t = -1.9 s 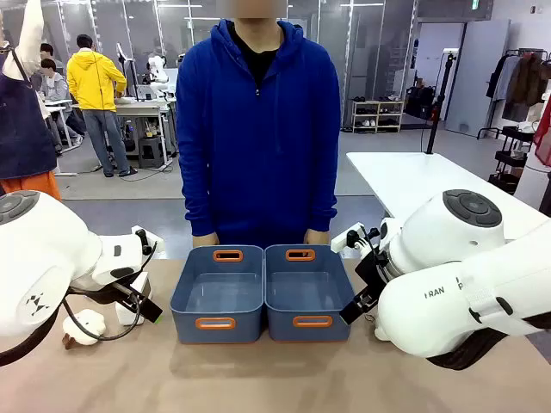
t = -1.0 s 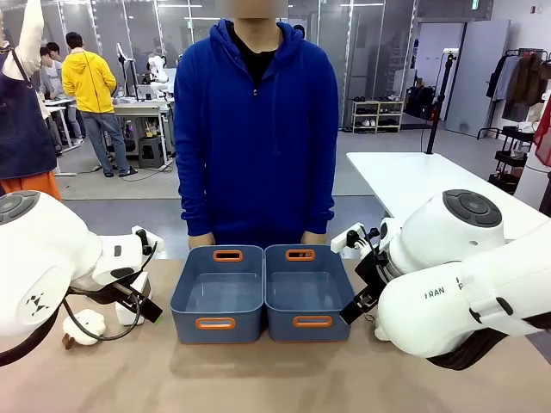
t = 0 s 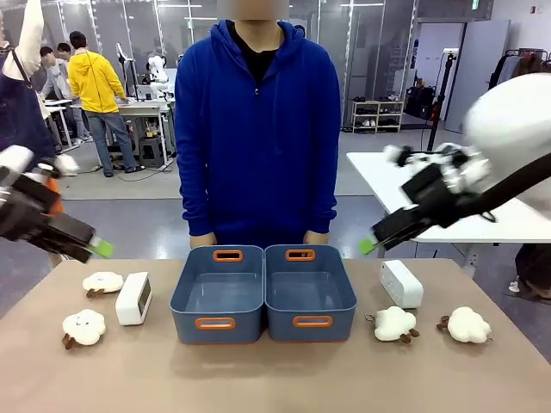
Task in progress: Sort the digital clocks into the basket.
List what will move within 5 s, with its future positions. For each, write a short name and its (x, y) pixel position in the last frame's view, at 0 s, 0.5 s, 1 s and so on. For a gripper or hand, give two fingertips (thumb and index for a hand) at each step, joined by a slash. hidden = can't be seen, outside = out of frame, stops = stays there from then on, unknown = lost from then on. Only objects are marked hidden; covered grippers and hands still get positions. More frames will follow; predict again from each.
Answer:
white cloud plush toy: (103, 283) (103, 283) (103, 283) (103, 283) (107, 281) (126, 273) (145, 265) (168, 263) (206, 284) (229, 297) (228, 298)
hand on the left: (213, 255)/(205, 262) (214, 255)/(206, 262) (214, 255)/(207, 262) (215, 254)/(208, 261) (211, 251)/(204, 259) (196, 250)/(189, 261) (182, 249)/(173, 263) (178, 252)/(169, 270) (220, 271)/(215, 294) (249, 256)/(253, 272) (256, 218)/(269, 219)
hand on the right: (306, 251)/(313, 259) (307, 251)/(313, 259) (307, 251)/(314, 259) (310, 253)/(317, 260) (315, 255)/(322, 263) (312, 256)/(319, 263) (309, 257)/(316, 264) (307, 256)/(314, 263) (312, 247)/(318, 253) (315, 242)/(322, 248) (319, 245)/(326, 252)
robot's left gripper: (114, 259)/(94, 261) (4, 230)/(5, 254) outside outside stops
robot's right gripper: (380, 249)/(358, 253) (461, 247)/(453, 222) (516, 257)/(513, 225) (516, 259)/(511, 227) (517, 259)/(513, 227) (517, 259)/(513, 227) (517, 259)/(513, 227) (517, 259)/(513, 227) (517, 259)/(513, 227) (512, 258)/(499, 232) (451, 252)/(419, 244)

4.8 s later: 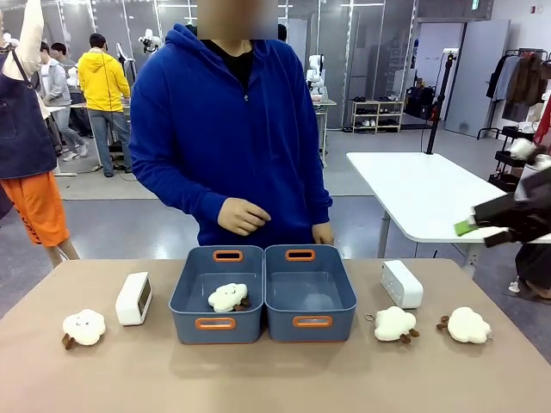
white digital clock: (401, 283) (401, 283) (401, 283) (401, 283) (400, 283) (397, 281) (404, 262) (424, 240) (485, 233) (549, 227) (549, 229)
white cloud plush toy: (395, 324) (395, 324) (395, 324) (395, 324) (395, 324) (395, 324) (395, 324) (395, 324) (395, 324) (381, 302) (303, 276)
hand on the left: (256, 218)/(269, 219) outside outside (246, 254)/(239, 261) (242, 253)/(234, 260) (235, 258)/(227, 265) (226, 260)/(219, 267) outside (215, 259)/(208, 266) (213, 255)/(206, 262) (214, 251)/(207, 259)
hand on the right: (317, 244)/(324, 250) (322, 248)/(330, 255) (330, 251)/(338, 257) (337, 252)/(344, 257) (333, 252)/(341, 258) (328, 252)/(336, 258) (332, 229)/(340, 241) (358, 216)/(368, 240) (366, 269)/(386, 295) (359, 290)/(384, 310) (294, 266)/(303, 286)
robot's right gripper: (479, 246)/(451, 233) (436, 266)/(404, 262) (434, 273)/(401, 272) (424, 281)/(392, 281) (400, 295)/(395, 295) (409, 292)/(390, 290) (416, 266)/(397, 265) (438, 247)/(420, 249) (540, 241)/(519, 238) outside outside

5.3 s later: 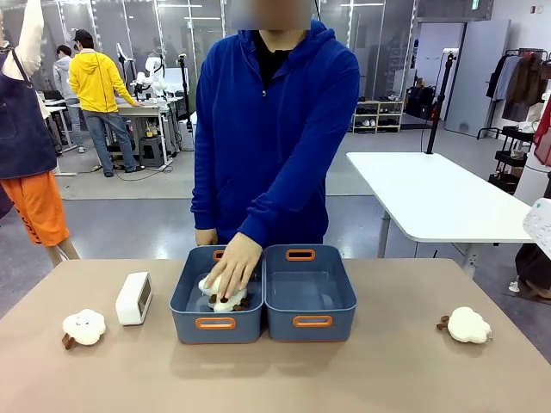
white digital clock: (549, 229) (547, 231) (509, 228) (398, 242) (325, 264) (306, 288) (310, 302) stops
white cloud plush toy: (217, 285) (214, 274) stops
hand on the left: (215, 248)/(209, 256) (229, 254)/(222, 261) outside outside outside outside (244, 257)/(238, 264) (242, 256)/(236, 263) (225, 256)/(218, 263) (185, 262)/(175, 273) (131, 272)/(117, 289)
hand on the right: (215, 272)/(207, 287) (235, 223)/(229, 239) (317, 239)/(319, 248) (328, 229)/(331, 234) (330, 231)/(334, 236) outside outside outside outside outside (299, 254)/(306, 260)
robot's right gripper: outside outside outside/(543, 239) (429, 242)/(423, 253) (352, 260)/(344, 271) (330, 285)/(324, 297) (334, 294)/(327, 309) (337, 286)/(326, 306) (335, 284)/(324, 304) (336, 285)/(325, 305) (365, 243)/(355, 255)

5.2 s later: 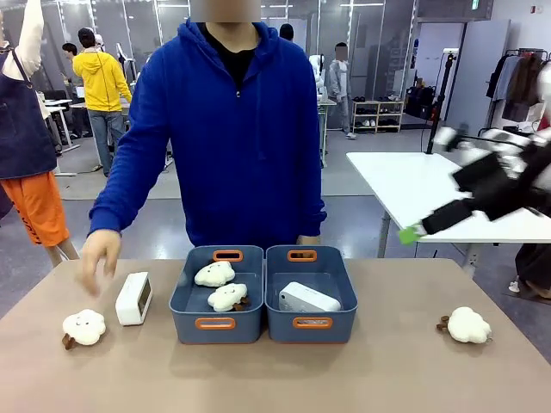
white digital clock: (134, 299) (134, 299) (134, 299) (134, 299) (134, 299) (134, 299) (134, 299) (133, 299) (145, 273) (176, 251) (261, 261)
white cloud plush toy: (84, 328) (81, 329) (107, 270) (195, 271) (236, 277) (241, 275) stops
hand on the left: (109, 275)/(94, 295) (98, 314)/(79, 334) (121, 258)/(98, 276) (205, 264)/(184, 281) (252, 265)/(239, 282) (258, 249)/(251, 260) outside outside outside (245, 250)/(239, 256) outside
hand on the right: (299, 254)/(306, 260) (297, 245)/(303, 253) (303, 248)/(310, 255) (319, 250)/(326, 256) (332, 251)/(340, 257) (327, 250)/(335, 256) (324, 244)/(330, 251) (332, 246)/(340, 254) (375, 258)/(384, 265) (418, 274)/(433, 280) (427, 304)/(459, 311)
robot's left gripper: outside outside outside outside (56, 270)/(38, 294) (129, 273)/(101, 288) (145, 283)/(114, 290) (136, 298)/(133, 299) (149, 294)/(131, 296) (183, 237)/(166, 242) (274, 257)/(259, 267)
robot's right gripper: (401, 235)/(393, 240) (481, 254)/(476, 241) (520, 264)/(520, 246) stops

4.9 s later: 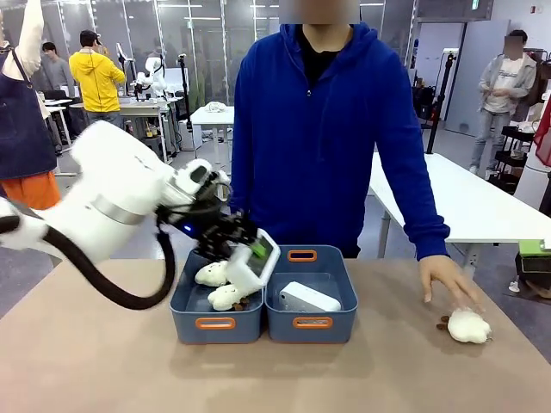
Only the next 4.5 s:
white digital clock: (252, 262) (287, 259) (297, 263) (326, 274) stops
white cloud plush toy: (467, 325) (449, 315) (413, 280) (364, 242) (280, 242) (231, 266) (226, 279) stops
hand on the left: outside outside outside outside (208, 257)/(201, 264) (206, 256)/(198, 263) outside outside outside (244, 257)/(236, 264)
hand on the right: (427, 301)/(461, 310) (422, 307)/(447, 311) (398, 276)/(419, 291) (351, 233)/(364, 252) (271, 231)/(275, 253) (222, 251)/(217, 273) (256, 231)/(251, 243) (299, 218)/(298, 223) (327, 234)/(330, 239) (347, 255)/(354, 262)
robot's left gripper: (261, 252)/(245, 261) (301, 250)/(287, 261) (301, 245)/(279, 264) (297, 238)/(272, 260) (215, 218)/(194, 242) (2, 227)/outside outside outside outside outside

